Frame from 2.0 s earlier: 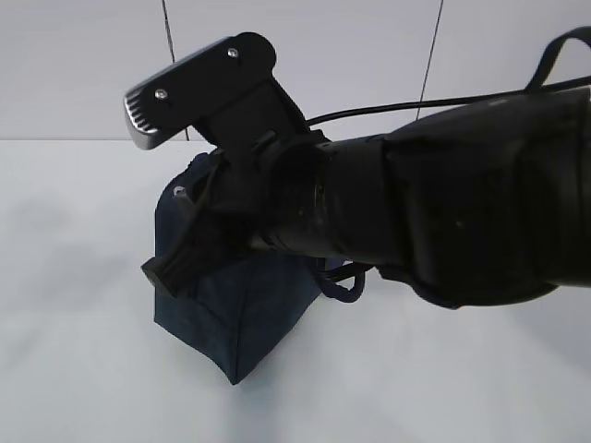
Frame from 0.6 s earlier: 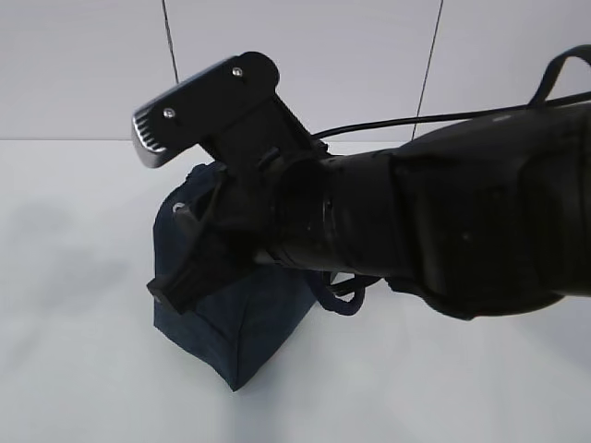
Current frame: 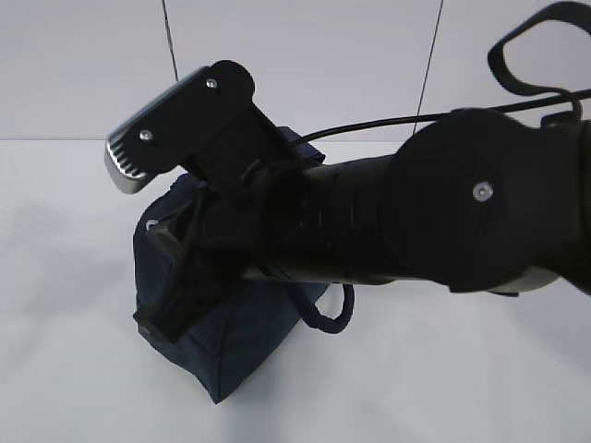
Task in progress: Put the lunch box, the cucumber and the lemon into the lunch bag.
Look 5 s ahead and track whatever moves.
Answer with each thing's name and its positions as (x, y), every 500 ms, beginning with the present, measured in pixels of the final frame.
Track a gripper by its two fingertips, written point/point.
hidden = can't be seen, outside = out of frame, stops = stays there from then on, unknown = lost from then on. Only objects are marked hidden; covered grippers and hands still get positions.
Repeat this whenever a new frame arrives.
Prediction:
navy blue lunch bag: (232, 258) (232, 259) (241, 253) (248, 246) (246, 248) (244, 249) (244, 249) (244, 250) (243, 253) (238, 260) (236, 270)
robot's right gripper: (161, 227)/(163, 225) (183, 245)/(185, 243) (208, 200)/(209, 198) (203, 194)/(204, 192) (174, 208)/(176, 207) (185, 207)/(187, 205) (178, 238)/(179, 236) (188, 211)/(189, 209) (183, 238)/(185, 236) (172, 212)/(174, 210) (176, 244)/(177, 242)

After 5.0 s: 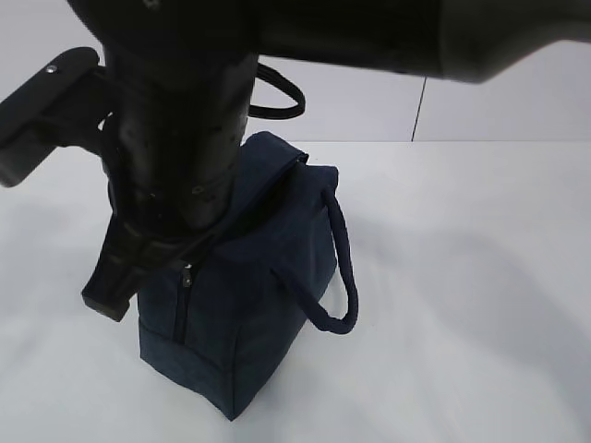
navy blue lunch bag: (235, 270) (236, 270) (234, 270) (232, 269) (230, 262) (238, 239) (242, 233) (242, 232) (242, 231) (242, 227) (244, 223)
robot's right gripper: (176, 242)/(177, 240) (186, 257)/(187, 255) (182, 262)/(183, 259) (160, 233)/(161, 231) (159, 220)/(160, 218) (180, 182)/(182, 181) (167, 179)/(169, 177) (161, 187)/(163, 185) (170, 177)/(171, 175) (158, 175)/(159, 173) (152, 148)/(154, 147)

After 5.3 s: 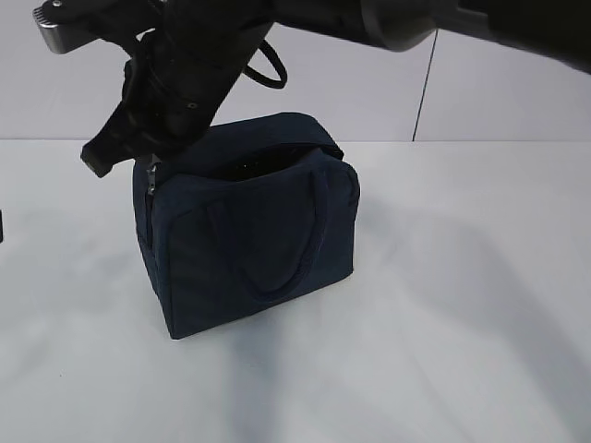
navy blue lunch bag: (244, 223) (244, 223) (248, 219) (250, 216) (249, 217) (251, 217) (256, 211) stops
robot's left gripper: outside (30, 195)/(66, 213) (125, 203)/(157, 227) (168, 225)/(191, 243) (165, 221)/(186, 236) (181, 229)/(190, 235) (187, 223)/(188, 224) (187, 219)/(189, 220) stops
robot's right gripper: (154, 150)/(156, 149) (150, 152)/(152, 151) (163, 141)/(164, 140) (167, 145)/(169, 144) (162, 147)/(164, 146) (161, 148)/(163, 148) (186, 136)/(188, 135) (192, 133)/(193, 132) (187, 131)/(189, 130) (187, 142)/(189, 142) (207, 156)/(209, 156)

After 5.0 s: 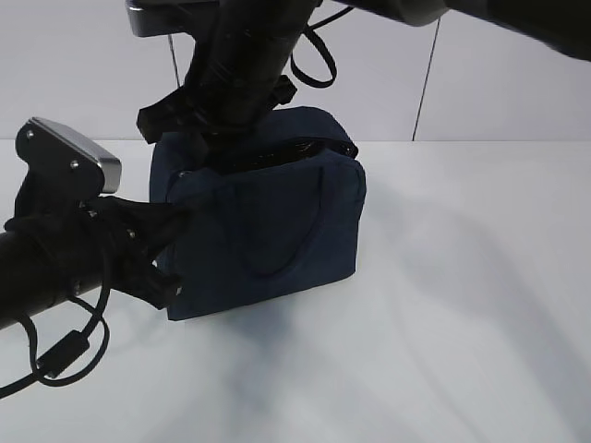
robot's left gripper: (189, 218)/(190, 219) (189, 218)/(190, 219) (189, 219)/(190, 220) (189, 216)/(191, 217) (188, 216)/(190, 218) (188, 216)/(190, 217) (203, 216)/(205, 218) stops
robot's right gripper: (207, 156)/(209, 156) (220, 155)/(222, 155) (181, 160)/(183, 160) (164, 127)/(166, 126) (203, 137)/(205, 136) (196, 139)/(198, 139) (182, 138)/(184, 138) (197, 133)/(199, 132) (195, 133)/(197, 133) (188, 152)/(190, 152) (211, 135)/(212, 135)

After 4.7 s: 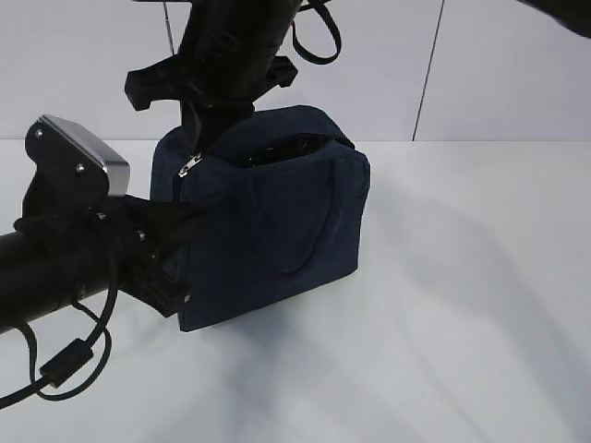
navy blue lunch bag: (260, 214) (260, 214) (260, 214) (260, 214) (260, 212) (261, 211) (262, 210) (264, 209) (267, 208) (269, 207) (271, 207)
robot's left gripper: (204, 218)/(206, 220) (205, 215)/(206, 216) (205, 214)/(206, 215) (204, 216)/(206, 218) (201, 214)/(203, 215) (202, 214)/(203, 215) (202, 213)/(203, 214) (202, 214)/(203, 215) (204, 213)/(205, 214) (196, 206)/(197, 206) (197, 199)/(199, 199)
robot's right gripper: (196, 142)/(198, 142) (219, 134)/(220, 133) (197, 139)/(198, 139) (183, 141)/(185, 141) (196, 129)/(198, 129) (204, 125)/(206, 125) (204, 111)/(206, 111) (219, 104)/(221, 104) (229, 93)/(230, 93) (248, 100)/(250, 99) (258, 100)/(260, 99)

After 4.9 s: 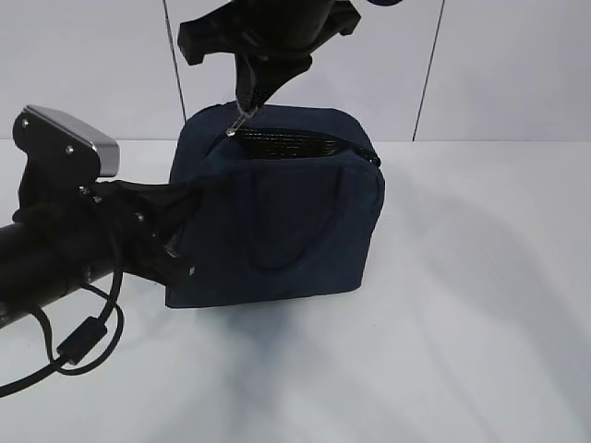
robot's left gripper: (197, 198)/(198, 199) (201, 205)/(202, 206) (205, 210)/(206, 211) (197, 198)/(199, 199) (192, 192)/(193, 193) (190, 192)/(191, 193) (190, 192)/(191, 193) (191, 191)/(193, 191) (201, 196)/(203, 197) (214, 205)/(215, 206) (219, 207)/(220, 208)
robot's right gripper: (258, 95)/(260, 94) (249, 133)/(251, 132) (241, 147)/(243, 147) (262, 139)/(263, 138) (260, 139)/(261, 138) (250, 117)/(252, 116) (262, 144)/(264, 144) (275, 140)/(277, 139) (261, 146)/(263, 146) (261, 149)/(263, 148) (274, 145)/(275, 145)

